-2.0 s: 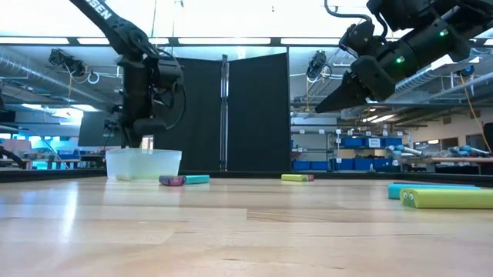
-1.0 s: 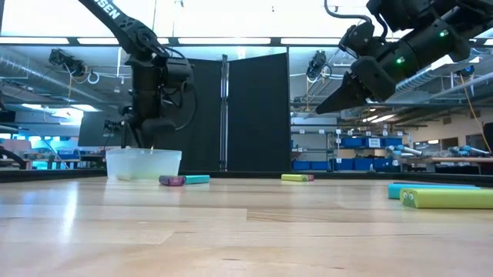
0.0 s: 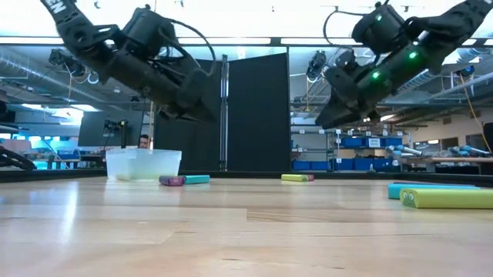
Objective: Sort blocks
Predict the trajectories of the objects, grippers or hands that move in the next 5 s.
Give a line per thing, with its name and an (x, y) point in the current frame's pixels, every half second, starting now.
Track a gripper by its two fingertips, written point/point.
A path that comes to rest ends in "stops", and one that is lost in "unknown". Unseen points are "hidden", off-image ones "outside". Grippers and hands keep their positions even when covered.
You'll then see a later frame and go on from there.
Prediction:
purple block: (431, 189) (431, 189) (431, 189) (431, 189) (431, 189) (431, 189) (433, 189) (409, 178) (348, 155) (280, 122) (261, 68)
robot's left gripper: (215, 121)/(217, 120) (219, 109)/(221, 108) (220, 105)/(222, 104) (220, 106)/(222, 105) (220, 105)/(222, 104) (220, 106)/(221, 105) (219, 109)/(220, 108) (223, 108)/(223, 107) (223, 108)/(224, 107) (224, 106)/(224, 104) (234, 74)/(231, 69)
robot's right gripper: (316, 124)/(323, 129) (305, 148)/(314, 150) (299, 147)/(306, 151) (346, 159)/(349, 164) (410, 166)/(411, 169) (411, 169)/(413, 172) (408, 196)/(409, 194) (402, 190)/(399, 189) (311, 139)/(312, 140) (262, 102)/(264, 106) (252, 42)/(250, 49)

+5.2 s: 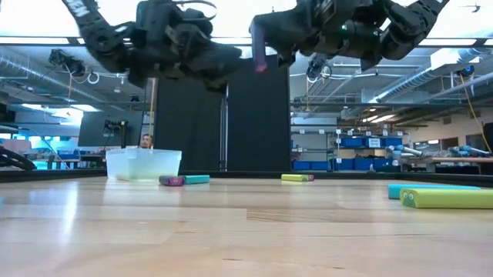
purple block: (259, 48) (262, 39) (263, 32) (272, 40) (285, 63) (295, 90) (286, 111) (279, 130) (277, 134) (274, 121) (218, 94)
robot's left gripper: (247, 62)/(240, 53) (276, 53)/(261, 42) (268, 46)/(259, 39) (276, 51)/(272, 48) (287, 66)/(285, 63) (291, 104)/(291, 102) (280, 124)/(281, 124) (270, 138)/(270, 140) (269, 146)/(269, 148) (272, 144)/(271, 147) (217, 107)/(214, 108)
robot's right gripper: (257, 19)/(252, 27) (262, 6)/(256, 16) (263, 5)/(257, 14) (264, 10)/(255, 28) (268, 43)/(268, 44) (269, 54)/(269, 54) (263, 22)/(263, 23) (259, 13)/(259, 13) (260, 12)/(260, 12) (267, 49)/(267, 50) (279, 75)/(279, 76)

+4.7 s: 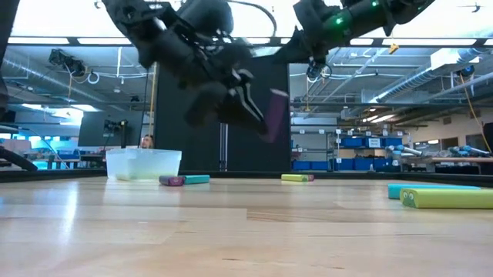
purple block: (273, 116) (180, 80) hidden hidden hidden hidden hidden hidden hidden hidden hidden
robot's left gripper: (266, 127)/(264, 129) (170, 91)/(166, 90) outside outside outside outside outside (87, 78)/(87, 77) (165, 108)/(165, 108) (199, 134)/(200, 133) (219, 140)/(219, 140)
robot's right gripper: (271, 61)/(272, 61) (279, 76)/(279, 76) (282, 80)/(282, 80) (282, 80)/(282, 81) (282, 80)/(282, 80) (281, 80)/(282, 80) (283, 82)/(283, 82) (284, 84)/(284, 84) (286, 97)/(286, 98) (296, 136)/(298, 137) (303, 149)/(309, 150)

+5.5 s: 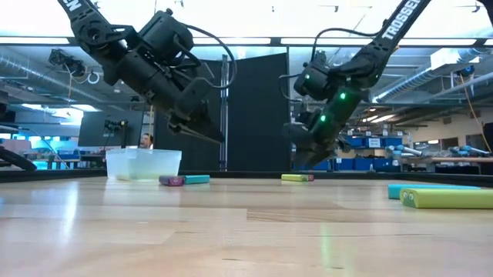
yellow block: (294, 178) (293, 178) (293, 178) (283, 159) (274, 139) (265, 120) (261, 114) (257, 109) (256, 107) (256, 107) (246, 108)
robot's left gripper: (223, 139)/(223, 139) (225, 136)/(226, 136) (226, 134)/(227, 134) (228, 133)/(228, 133) (229, 133)/(229, 132) (236, 115)/(237, 114) (238, 114)/(241, 103) (243, 103)/(245, 91) (241, 109)/(243, 97) (244, 109)/(246, 98) (244, 102)/(245, 96)
robot's right gripper: (295, 169)/(306, 170) (296, 181)/(307, 181) (295, 179)/(304, 180) (296, 180)/(303, 180) (281, 151)/(286, 151) (282, 126)/(285, 122) (281, 123)/(284, 119) (274, 116)/(277, 112) (272, 113)/(274, 109) (271, 112)/(273, 108) (274, 112)/(278, 106)

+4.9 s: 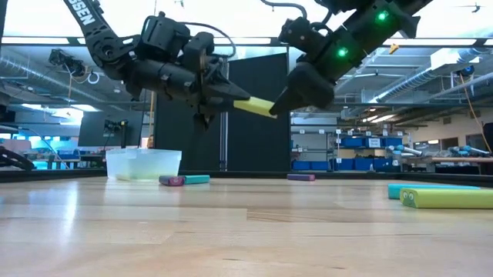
yellow block: (257, 106) (204, 115) (164, 133) (148, 158) (149, 165) (150, 172) stops
teal block: (194, 179) (194, 179) (194, 179) (194, 179) (194, 179) (194, 179) (194, 179) (194, 179) (194, 179) (200, 179) (223, 155)
robot's left gripper: (248, 104)/(248, 97) (211, 96)/(213, 92) (155, 122)/(159, 122) (146, 148)/(150, 150) (150, 141)/(157, 143) (175, 117)/(181, 117) (183, 136)/(187, 131) (189, 160)/(198, 158) (188, 175)/(200, 175) (188, 184)/(196, 184) (215, 168)/(217, 164)
robot's right gripper: (273, 113)/(276, 108) (281, 115)/(286, 107) (285, 119)/(291, 112) (285, 120)/(291, 113) (281, 124)/(286, 119) (269, 128)/(277, 129) (272, 132)/(279, 132) (274, 134)/(282, 134) (274, 134)/(282, 134) (273, 133)/(281, 134) (271, 120)/(275, 119)

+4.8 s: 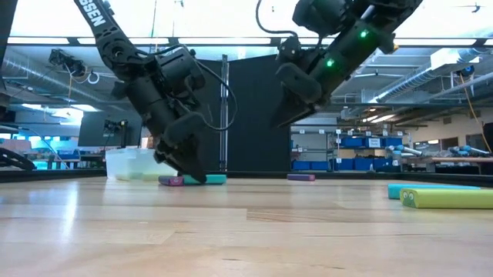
teal block: (204, 179) (236, 126) (243, 100) (245, 91) (246, 78) (247, 66) hidden hidden hidden hidden hidden
robot's left gripper: (200, 182)/(203, 180) (239, 116)/(236, 104) (243, 101)/(240, 88) (247, 96)/(244, 82) (247, 82)/(243, 69) (248, 67)/(243, 53) (253, 63)/(248, 52) (259, 77)/(255, 68) (259, 75)/(256, 68) (263, 79)/(261, 74) (263, 83)/(262, 79)
robot's right gripper: (272, 126)/(278, 127) (266, 101)/(265, 102) (256, 84)/(255, 84) (255, 76)/(255, 76) (272, 50)/(271, 52) (260, 53)/(258, 54) (277, 47)/(275, 49) (469, 3)/(461, 18) outside outside outside

